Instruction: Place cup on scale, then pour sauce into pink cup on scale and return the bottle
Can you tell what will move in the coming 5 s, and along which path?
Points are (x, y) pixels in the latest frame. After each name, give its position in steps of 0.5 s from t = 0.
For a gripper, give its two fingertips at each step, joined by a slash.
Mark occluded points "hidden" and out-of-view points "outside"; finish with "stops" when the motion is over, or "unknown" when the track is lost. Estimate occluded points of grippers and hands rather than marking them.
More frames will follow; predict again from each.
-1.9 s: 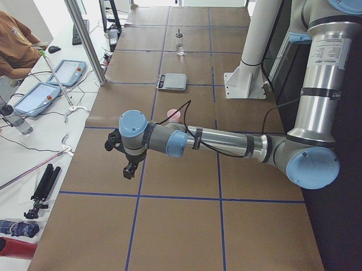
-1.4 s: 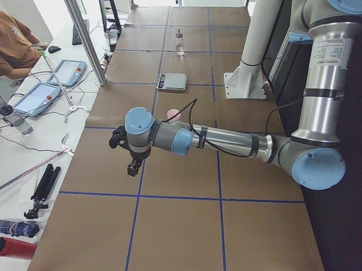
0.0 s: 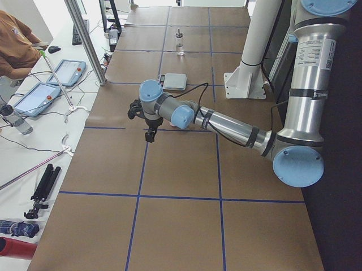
pink cup: (174, 117) (174, 117) (174, 117) (174, 117) (174, 117) (174, 117) (174, 117) (174, 107) (173, 91) (173, 77) (172, 75)
robot's left gripper: (150, 144)/(158, 129) (167, 123)/(171, 109) (169, 120)/(172, 107) (171, 123)/(174, 111) (171, 123)/(174, 113) (173, 124)/(175, 116) (174, 123)/(175, 119) (173, 114)/(173, 114) (173, 93)/(173, 93) (173, 81)/(173, 81) (174, 78)/(174, 77)

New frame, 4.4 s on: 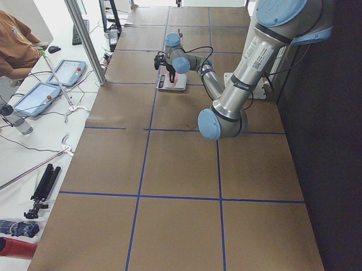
robot's left gripper: (173, 82)/(173, 82) (174, 79)/(174, 78) (173, 77)/(173, 77) (174, 78)/(174, 77) (174, 77)/(175, 71) (175, 70)/(176, 62) (172, 71)/(173, 62) (171, 70)/(172, 61) (170, 70)/(171, 61) (169, 70)/(169, 61) (167, 70)/(168, 61)
robot's right gripper: (181, 7)/(179, 5) (181, 7)/(179, 5) (181, 7)/(179, 5) (181, 7)/(179, 5) (181, 8)/(179, 5) (179, 14)/(177, 12) (184, 27)/(181, 26) (191, 30)/(186, 29) (192, 39)/(189, 36) (191, 43)/(189, 40) (189, 44)/(188, 39)

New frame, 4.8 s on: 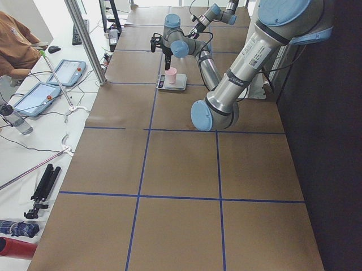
robot's right gripper: (190, 44)/(189, 40) (187, 45)/(187, 39) (186, 46)/(185, 40) (185, 46)/(184, 40) (184, 47)/(183, 41) (183, 47)/(183, 41) (181, 48)/(182, 42) (180, 49)/(180, 43) (179, 49)/(180, 43) (178, 49)/(178, 45) (175, 45)/(175, 41)

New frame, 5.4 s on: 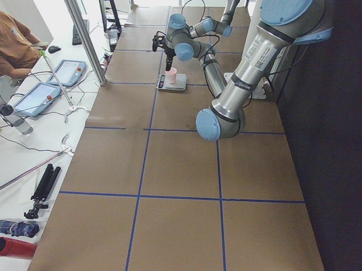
robot's left gripper: (168, 70)/(170, 60) (162, 74)/(164, 64) (162, 75)/(164, 66) (162, 76)/(165, 67) (163, 75)/(165, 66) (165, 77)/(167, 67) stops
robot's right gripper: (172, 47)/(173, 42) (172, 53)/(172, 46) (173, 55)/(171, 47) (172, 57)/(170, 49) (171, 59)/(169, 51) (170, 58)/(167, 49) (168, 57)/(165, 49) (168, 58)/(165, 50) (167, 56)/(164, 49) stops

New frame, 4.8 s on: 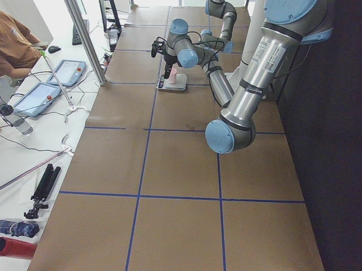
robot's right gripper: (166, 54)/(163, 48) (166, 53)/(163, 47) (165, 52)/(162, 46) (164, 51)/(161, 46) (164, 49)/(161, 43) (165, 51)/(162, 44) (166, 56)/(164, 48) (167, 60)/(164, 52) (169, 56)/(167, 49) (169, 52)/(168, 46) (171, 48)/(171, 43)

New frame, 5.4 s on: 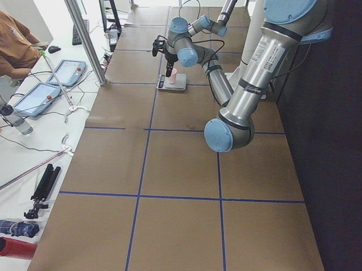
robot's right gripper: (172, 48)/(172, 43) (171, 48)/(172, 43) (171, 48)/(172, 43) (171, 48)/(172, 44) (172, 49)/(173, 45) (173, 50)/(174, 44) (174, 50)/(175, 44) (179, 49)/(179, 42) (183, 47)/(183, 41) (188, 43)/(187, 36) (184, 34)/(184, 28)

